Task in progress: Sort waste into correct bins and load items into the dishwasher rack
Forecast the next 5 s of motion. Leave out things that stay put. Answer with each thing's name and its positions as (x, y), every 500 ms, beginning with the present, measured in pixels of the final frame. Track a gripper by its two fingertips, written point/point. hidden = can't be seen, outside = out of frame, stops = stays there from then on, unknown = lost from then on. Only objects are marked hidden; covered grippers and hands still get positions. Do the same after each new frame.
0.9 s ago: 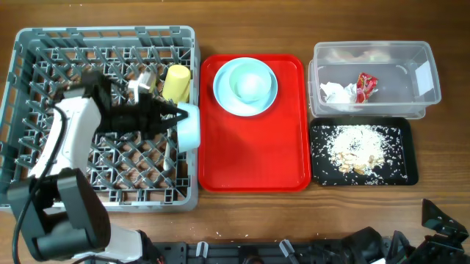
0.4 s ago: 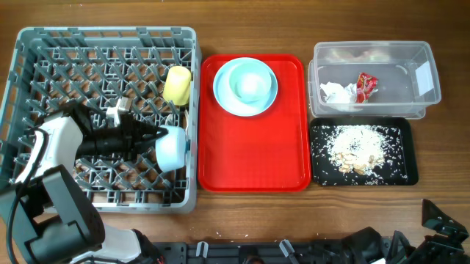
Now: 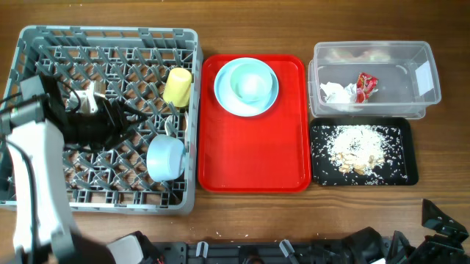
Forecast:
pale green bowl: (250, 82) (250, 82) (250, 82) (211, 53) (173, 23) (149, 59) (163, 48) (148, 62) (148, 62) (148, 62) hidden
light blue plate: (246, 87) (246, 87) (246, 87) (246, 87) (246, 87) (246, 87) (246, 87) (246, 87) (246, 87) (222, 88) (170, 91)
robot's left gripper: (136, 130)/(146, 118) (161, 159)/(161, 159) (241, 79)/(262, 80) (263, 91)/(271, 93) (184, 27)/(184, 27) (138, 45)/(138, 45) (155, 32)/(155, 32) (107, 40)/(103, 27) (268, 87)/(288, 89) (269, 103)/(269, 103) (149, 98)/(149, 98)

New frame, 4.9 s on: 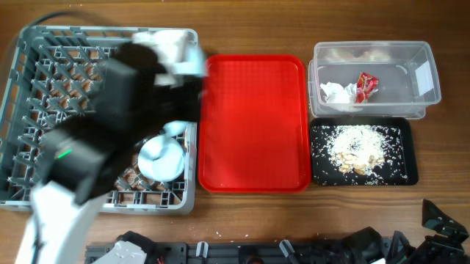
light blue plate: (178, 89) (148, 95) (143, 98) stops
robot's left gripper: (212, 80)/(213, 80) (142, 87)/(142, 87) (112, 81)/(126, 59) (70, 88)/(96, 59) (69, 88)/(95, 59) (69, 88)/(95, 59) (69, 88)/(95, 59) (109, 130)/(150, 124) (113, 128)/(156, 143) (114, 144)/(147, 135) (116, 142)/(153, 137)
robot's right gripper: (426, 201)/(399, 231) (426, 201)/(399, 231) (426, 201)/(399, 231) (426, 201)/(399, 231) (373, 126)/(410, 118) (324, 140)/(365, 130) stops

